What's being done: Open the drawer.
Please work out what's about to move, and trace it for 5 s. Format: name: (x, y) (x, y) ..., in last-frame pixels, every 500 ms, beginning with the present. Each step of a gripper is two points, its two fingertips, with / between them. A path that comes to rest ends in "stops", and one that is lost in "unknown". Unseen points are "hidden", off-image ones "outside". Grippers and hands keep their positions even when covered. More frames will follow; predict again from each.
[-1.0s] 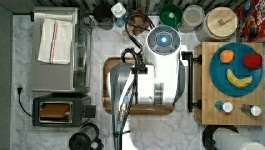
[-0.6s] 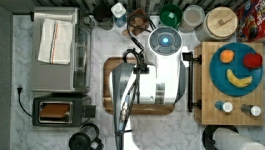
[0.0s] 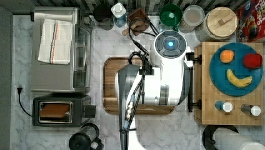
wooden drawer with black handle: (221, 82) (221, 82) (221, 82) (221, 82) (221, 82) (221, 82) (221, 82) (221, 82) (220, 82) (217, 82) (215, 82)
gripper: (167, 77)/(150, 64) (178, 75)/(158, 69) (191, 77)/(171, 75) (203, 77)/(182, 75) (199, 70)/(179, 69) (196, 70)/(177, 69) (196, 75)/(178, 74) (196, 77)/(179, 76) (194, 79)/(177, 78) (194, 80)/(177, 78) (191, 78)/(174, 76)

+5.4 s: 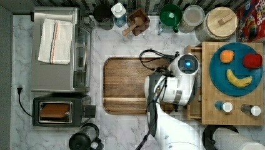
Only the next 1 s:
wooden drawer with black handle: (213, 82) (201, 82) (190, 82)
gripper: (180, 77)/(164, 75) (164, 75)/(148, 74) (153, 75)/(137, 73)

